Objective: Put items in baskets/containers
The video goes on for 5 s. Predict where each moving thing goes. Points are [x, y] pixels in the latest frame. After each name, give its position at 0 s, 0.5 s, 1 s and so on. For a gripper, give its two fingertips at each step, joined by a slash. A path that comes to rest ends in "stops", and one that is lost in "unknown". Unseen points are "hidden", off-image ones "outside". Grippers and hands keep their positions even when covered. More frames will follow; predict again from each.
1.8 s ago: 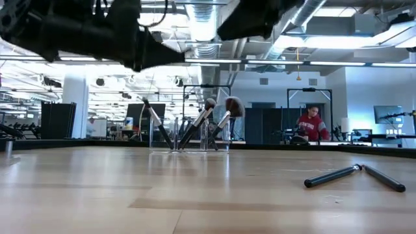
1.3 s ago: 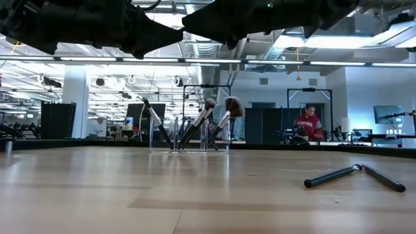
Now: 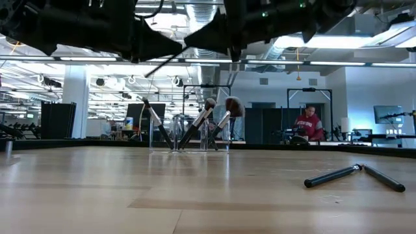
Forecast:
thin black makeup brush: [172, 58] [188, 75] [204, 91] [195, 115] [191, 121] stops
black round-tipped makeup brush: [333, 176] [333, 176] [333, 176] [333, 176] [333, 176] [333, 176] [332, 176] [334, 176] [346, 178] [337, 176] [320, 174]
black fine-tipped makeup brush: [384, 178] [384, 178] [384, 178] [385, 178] [385, 178] [385, 178] [385, 178] [385, 178] [386, 178] [398, 178] [409, 179]
robot's left gripper: [180, 49]/[181, 47] [173, 66]/[176, 67] [173, 66]/[176, 66] [173, 67]/[176, 67] [164, 81]/[167, 81] [171, 76]/[171, 70] [204, 84]/[205, 80] [199, 77]/[200, 73] [198, 81]/[199, 77] [197, 85]/[198, 81] [197, 85]/[198, 81]
robot's right gripper: [185, 43]/[185, 43] [201, 71]/[201, 71] [208, 83]/[209, 83] [200, 96]/[201, 96] [186, 112]/[190, 112] [191, 60]/[194, 62] [278, 53]/[275, 59] [337, 156]/[329, 155] [336, 151]/[328, 150] [365, 155]/[351, 155] [355, 185]/[343, 181]

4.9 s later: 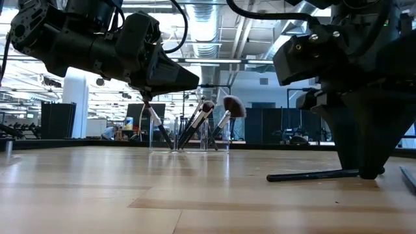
black round-tipped makeup brush: [326, 174] [296, 171] [192, 136] [187, 136] [183, 135] [179, 133] [175, 107] [171, 52] [174, 20] hidden hidden
robot's left gripper: [197, 85]/[198, 81] [198, 81]/[197, 76] [188, 103]/[185, 99] [182, 122]/[177, 118] [175, 129]/[173, 128] [175, 129]/[174, 128] [180, 121]/[180, 121] [176, 55]/[176, 54] [171, 18]/[171, 17] outside outside
robot's right gripper: [365, 186]/[351, 182] [307, 175]/[306, 175] [212, 145]/[212, 145] [212, 146]/[212, 146] [210, 144]/[210, 144] [206, 141]/[206, 141] [212, 95]/[210, 96] [257, 25]/[256, 26] [233, 23]/[233, 26] outside outside

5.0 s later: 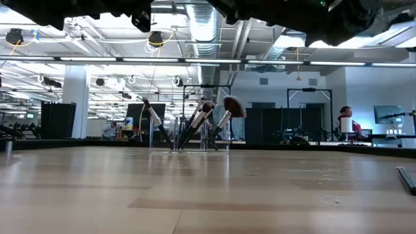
black round-tipped makeup brush: hidden hidden hidden hidden hidden hidden [185, 68] [169, 109] [170, 122] stops
robot's left gripper: outside outside outside outside [173, 16]/[172, 12] [171, 37]/[174, 33] [171, 39]/[173, 36] [171, 41]/[173, 39] stops
robot's right gripper: outside outside outside outside outside [192, 44]/[193, 44] [190, 61]/[191, 61] [168, 93]/[169, 93] [173, 67]/[178, 69] [279, 26]/[272, 34] [362, 90]/[348, 100]

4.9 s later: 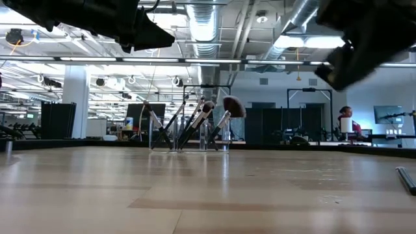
black fine-tipped makeup brush: [406, 180] [407, 180] [405, 179] [381, 175] [299, 171] [234, 166] [231, 166] [220, 164] [206, 155] [206, 155] [203, 149]
robot's left gripper: [171, 44]/[173, 41] [171, 44]/[173, 41] [171, 44]/[173, 41] [171, 44]/[173, 41] [177, 47]/[176, 41] [185, 110]/[183, 105] [201, 122]/[199, 116] [204, 150]/[201, 148] [203, 150]/[201, 149] [204, 145]/[202, 144] [201, 149]/[199, 149]
robot's right gripper: [346, 75]/[333, 85] outside [412, 144]/[385, 146] [405, 193]/[387, 189] [292, 182]/[291, 182] [244, 182]/[242, 180] [241, 184]/[239, 182] [221, 166]/[221, 166] [208, 156]/[208, 156] [209, 156]/[209, 156] [205, 149]/[205, 149]

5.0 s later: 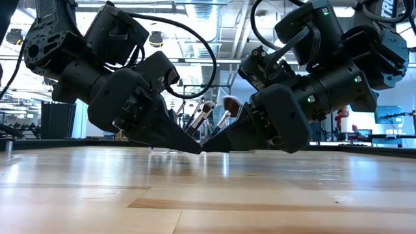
black fine-tipped makeup brush: [203, 149] [202, 131] [190, 59] [171, 29] [156, 4] [156, 4] [159, 5] [162, 12] [166, 40] [168, 72] [173, 85]
robot's left gripper: [201, 149]/[199, 149] [202, 147]/[202, 147] [193, 56]/[193, 55] [159, 17]/[158, 16] [154, 9]/[153, 8] [153, 8]/[152, 7] [154, 13]/[153, 12] [156, 17]/[154, 14] [163, 44]/[163, 41] [157, 74]/[159, 72] [156, 69]/[156, 67]
robot's right gripper: [205, 149]/[205, 149] [202, 128]/[203, 128] outside [223, 21]/[223, 25] outside/[177, 2] outside outside outside [164, 27]/[164, 27] [173, 56]/[174, 57] [175, 71]/[175, 71]

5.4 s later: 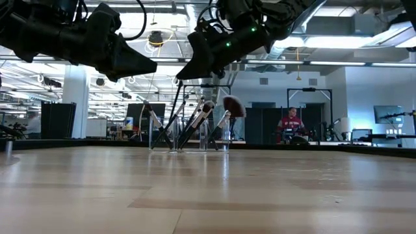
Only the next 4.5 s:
black fine-tipped makeup brush: [177, 96] [179, 100] [176, 114] [175, 119] stops
robot's left gripper: [156, 69]/[156, 67] [156, 69]/[156, 67] [156, 69]/[156, 67] [156, 69]/[156, 66] [131, 30]/[130, 26] [107, 30]/[107, 30] [106, 40]/[106, 40] [108, 55]/[108, 55] [111, 69]/[111, 69] [112, 80]/[112, 80]
robot's right gripper: [178, 78]/[178, 78] [179, 82]/[180, 82] [178, 82]/[181, 83] [175, 76]/[179, 79] [231, 33]/[231, 38] [304, 32]/[302, 38] [330, 40]/[325, 45] [326, 51]/[321, 56] [326, 58]/[321, 62] [326, 58]/[321, 63]

